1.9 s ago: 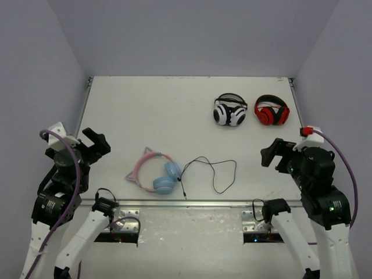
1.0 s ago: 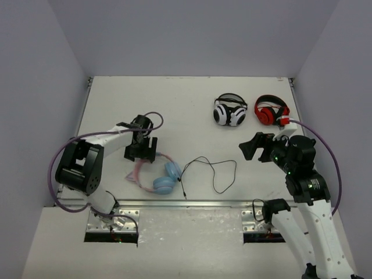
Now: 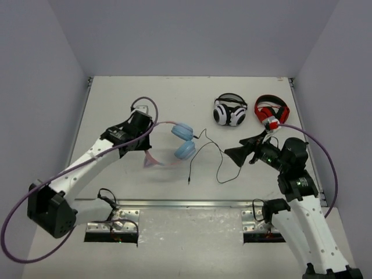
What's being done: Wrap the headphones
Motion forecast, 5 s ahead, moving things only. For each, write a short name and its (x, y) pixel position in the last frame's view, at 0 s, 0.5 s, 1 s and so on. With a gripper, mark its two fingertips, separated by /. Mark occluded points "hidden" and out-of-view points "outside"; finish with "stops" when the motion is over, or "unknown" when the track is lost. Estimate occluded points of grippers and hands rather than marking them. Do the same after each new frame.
pink and blue cat-ear headphones with cable: (170, 144) (159, 123) (161, 126) (139, 109) (138, 99) (146, 98) (148, 96) (148, 95) (159, 111) (188, 155) (206, 180)
robot's left gripper: (144, 145)/(146, 145) (128, 125)/(129, 124) (134, 128)/(135, 128) (114, 115)/(116, 115) (105, 96)/(107, 96) (120, 100)/(122, 100) (119, 100)/(120, 99) (120, 101)/(122, 101) (119, 108)/(121, 108) (168, 143)/(169, 144) (189, 166)/(190, 167)
robot's right gripper: (225, 149)/(239, 141) (199, 146)/(211, 137) (191, 120)/(199, 113) (201, 132)/(202, 132) (198, 142)/(208, 132) (195, 143)/(204, 124) (187, 142)/(194, 130) (186, 140)/(188, 136) (214, 130)/(214, 130) (225, 115)/(225, 115) (218, 123)/(219, 123)

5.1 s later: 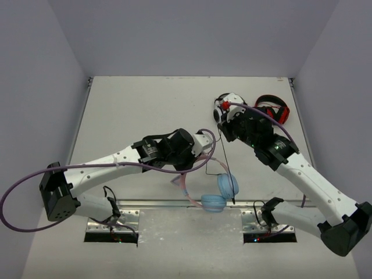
pink and blue cat-ear headphones with cable: (208, 183) (212, 166) (212, 164) (212, 154) (205, 138) (185, 112) (171, 89) (167, 85) (187, 134) (190, 144) (188, 159)
robot's left gripper: (190, 166)/(191, 167) (190, 148)/(192, 149) (189, 145)/(191, 147) (188, 138)/(189, 139) (180, 123)/(182, 124) (149, 102)/(150, 102) (135, 93)/(137, 92) (132, 89)/(133, 88) (162, 128)/(163, 129) (162, 137)/(163, 138) (162, 147)/(164, 148)
robot's right gripper: (218, 124)/(219, 124) (217, 126)/(218, 126) (222, 125)/(222, 125) (207, 125)/(208, 125) (184, 133)/(186, 129) (178, 145)/(179, 144) (182, 164)/(182, 163) (178, 166)/(178, 165) (196, 143)/(197, 142) (214, 128)/(216, 124) (221, 106)/(222, 105)

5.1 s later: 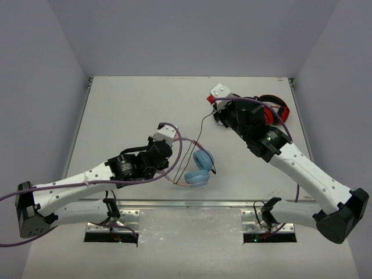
pink and blue cat-ear headphones with cable: (188, 162) (189, 159) (187, 141) (187, 113) (175, 91) (174, 72) (179, 102) (185, 141) (197, 157) (198, 161) (200, 156)
robot's left gripper: (163, 147)/(164, 148) (165, 143)/(166, 144) (159, 124)/(161, 125) (154, 100)/(156, 101) (139, 87)/(140, 87) (140, 75)/(142, 74) (146, 97)/(148, 96) (163, 135)/(164, 135) (177, 147)/(178, 147) (177, 149)/(178, 150) (182, 140)/(183, 141)
robot's right gripper: (219, 106)/(220, 106) (218, 109)/(219, 108) (201, 123)/(202, 122) (189, 125)/(191, 122) (187, 130)/(187, 130) (189, 155)/(189, 154) (194, 150)/(194, 149) (199, 134)/(199, 133) (201, 129)/(201, 129) (204, 134)/(205, 133) (213, 130)/(217, 126)

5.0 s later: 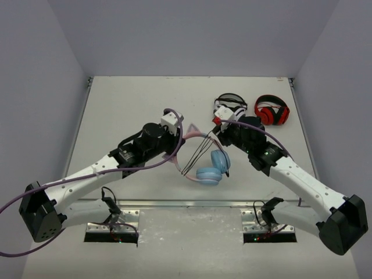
pink and blue cat-ear headphones with cable: (200, 156) (203, 149) (208, 156) (213, 161) (215, 158) (215, 159) (218, 156) (237, 151) (262, 151) (272, 151) (277, 151)
robot's left gripper: (182, 139)/(184, 140) (186, 123)/(187, 124) (196, 136)/(197, 137) (209, 137)/(209, 138) (211, 136)/(212, 137) (213, 136)/(213, 138) (210, 124)/(217, 133) (153, 132)/(174, 135) (133, 141)/(154, 144) (134, 142)/(155, 147) (133, 142)/(154, 147)
robot's right gripper: (213, 130)/(218, 125) (234, 133)/(252, 127) (234, 113)/(253, 110) (223, 140)/(234, 137) (229, 145)/(235, 143) (229, 146)/(231, 145) (235, 146)/(237, 145) (255, 136)/(256, 135) (278, 138)/(279, 138) (287, 139)/(288, 139) (291, 145)/(296, 142)

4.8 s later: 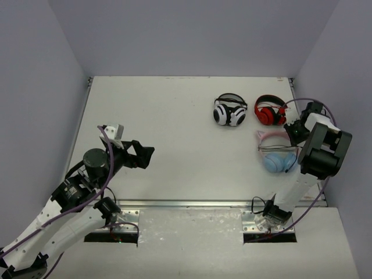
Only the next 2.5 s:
robot's left gripper: (133, 142)/(154, 147) (134, 142)/(154, 148) (128, 141)/(150, 143) (113, 139)/(137, 136) (96, 137)/(118, 128) (98, 136)/(120, 128)
robot's right gripper: (292, 144)/(294, 143) (287, 145)/(304, 137) (285, 121)/(306, 119) (276, 116)/(298, 121) (262, 151)/(287, 150) (262, 155)/(287, 153)

